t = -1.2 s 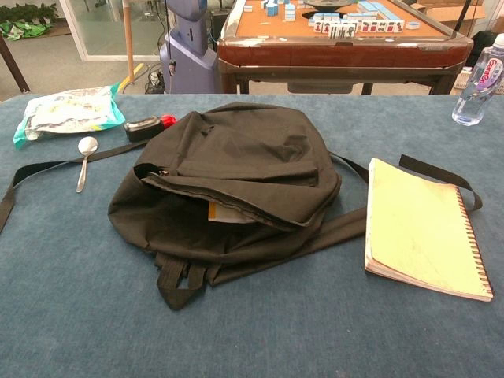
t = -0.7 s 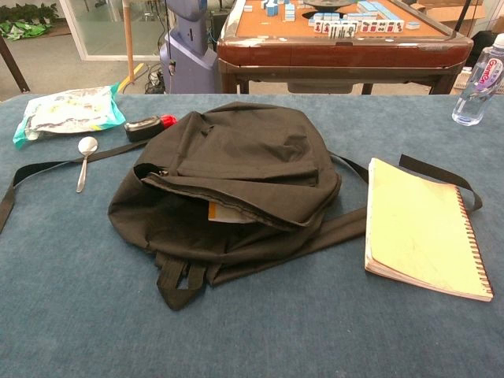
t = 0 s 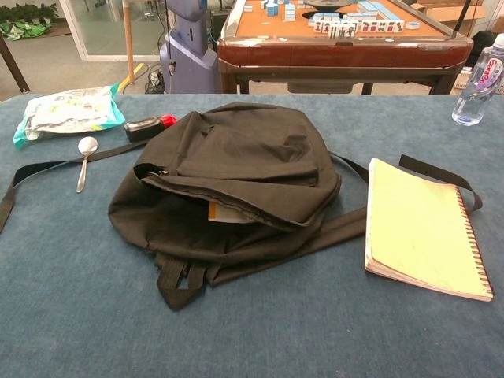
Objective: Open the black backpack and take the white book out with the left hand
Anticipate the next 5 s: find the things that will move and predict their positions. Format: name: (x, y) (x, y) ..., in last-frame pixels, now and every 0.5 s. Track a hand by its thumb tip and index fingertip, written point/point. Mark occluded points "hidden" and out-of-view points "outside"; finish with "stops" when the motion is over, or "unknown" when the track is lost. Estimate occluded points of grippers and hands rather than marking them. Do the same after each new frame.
black backpack: (227, 192) (227, 192) (227, 192) (227, 192) (227, 192) (226, 181) (228, 176) (230, 176) (231, 178) (232, 179) (236, 179)
left robot hand: outside outside outside outside outside (39, 135)/(72, 91) (151, 177)/(179, 146) (194, 210)/(227, 179) (199, 224)/(235, 187) (205, 220)/(239, 185) (223, 221)/(257, 184)
right robot hand: outside (415, 206)/(351, 145) (330, 207)/(275, 157) (267, 209)/(228, 168) (249, 180)/(241, 156) (259, 121)/(259, 86) (270, 103)/(275, 69) (275, 108)/(279, 75) (278, 115)/(280, 83) stops

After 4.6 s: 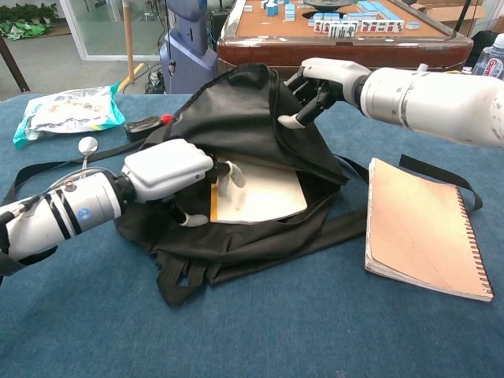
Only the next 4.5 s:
black backpack: (233, 180) (237, 179) (237, 178) (237, 177) (235, 178) (231, 190) (231, 193) stops
white book with yellow spine: (255, 184) (259, 183) (260, 178) (250, 164) (187, 119) (65, 31) (94, 60) (159, 121) (173, 155) (174, 160)
left robot hand: (207, 220)/(242, 186) (228, 222)/(263, 183) (235, 201)/(254, 175) (222, 171)/(225, 161) (147, 107)/(143, 86) outside outside (154, 120)/(151, 108) (129, 159)/(150, 103) outside
right robot hand: (279, 119)/(281, 87) (280, 117)/(282, 87) (281, 115)/(284, 84) (285, 114)/(288, 83) (285, 120)/(289, 87) (278, 146)/(258, 122) (330, 135)/(297, 109) (391, 115)/(354, 84) (437, 111)/(400, 80) (492, 114)/(476, 83)

